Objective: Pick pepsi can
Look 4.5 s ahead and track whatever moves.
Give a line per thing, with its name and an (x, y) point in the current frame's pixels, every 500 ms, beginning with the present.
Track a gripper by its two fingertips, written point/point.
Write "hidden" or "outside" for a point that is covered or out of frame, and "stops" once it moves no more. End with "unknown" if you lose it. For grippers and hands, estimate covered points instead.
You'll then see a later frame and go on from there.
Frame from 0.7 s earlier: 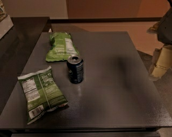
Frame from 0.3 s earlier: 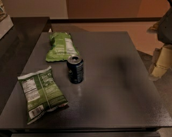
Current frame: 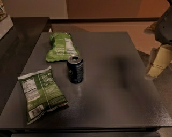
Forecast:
blue Pepsi can: (76, 69) (76, 69) (76, 69) (76, 69) (76, 69) (76, 69) (76, 69) (75, 67) (75, 64) (76, 56)
robot gripper: (148, 78)/(145, 31) (133, 81)/(130, 34) (112, 86)/(110, 39) (96, 86)/(97, 42) (84, 86)/(88, 45) (76, 85)/(82, 49) (72, 83)/(77, 53) (71, 76)/(76, 53) (70, 68)/(75, 54) (71, 62)/(76, 45)

